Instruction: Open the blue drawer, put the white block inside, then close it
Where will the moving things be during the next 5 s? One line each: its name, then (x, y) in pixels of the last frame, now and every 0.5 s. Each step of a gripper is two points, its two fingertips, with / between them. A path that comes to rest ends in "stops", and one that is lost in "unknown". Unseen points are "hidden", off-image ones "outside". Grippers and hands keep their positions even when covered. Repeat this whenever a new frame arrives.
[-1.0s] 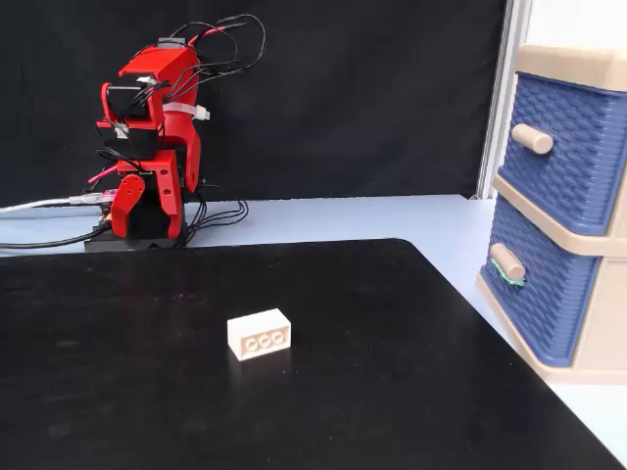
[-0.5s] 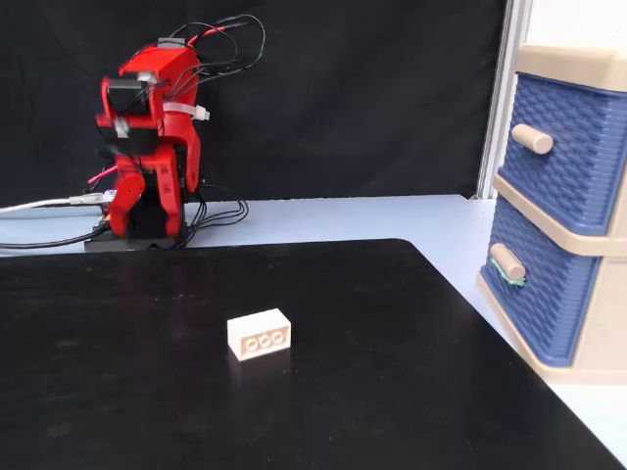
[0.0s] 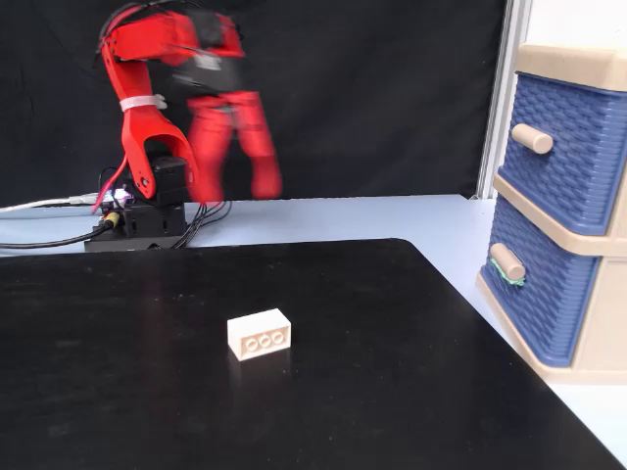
white toy block: (259, 335) (259, 335) (259, 335) (259, 335) (259, 335) (259, 335) (259, 335) (259, 335) (259, 335) (258, 255) hidden
blue drawer with green-banded handle: (586, 276) (586, 276) (586, 276) (578, 276) (538, 275) (498, 273) stops
red robot gripper: (267, 196)/(207, 202) (353, 213)/(307, 234) (438, 229)/(408, 267) (498, 243)/(480, 291) (456, 246)/(438, 284) (413, 248)/(397, 277) (350, 283)/(326, 290) (287, 318)/(256, 304) (272, 359)/(246, 330) (269, 270)/(242, 248) (369, 213)/(331, 215)

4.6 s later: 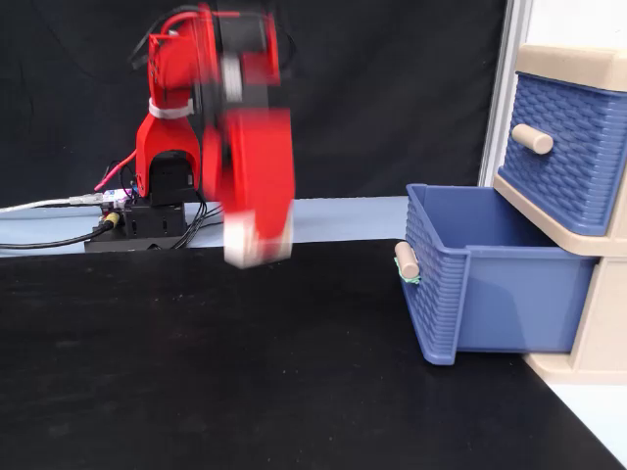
blue drawer with green-banded handle: (498, 273) (498, 273) (498, 273) (498, 273) (506, 274) (551, 275) (586, 276) stops
red robot gripper: (268, 253)/(241, 231) (394, 203)/(353, 211) (466, 166)/(411, 194) (366, 188)/(298, 197) (415, 217)/(352, 227) (445, 196)/(383, 210) (414, 183)/(349, 196) (188, 201)/(117, 197) (181, 220)/(126, 219) (187, 226)/(134, 228) (187, 226)/(134, 228)

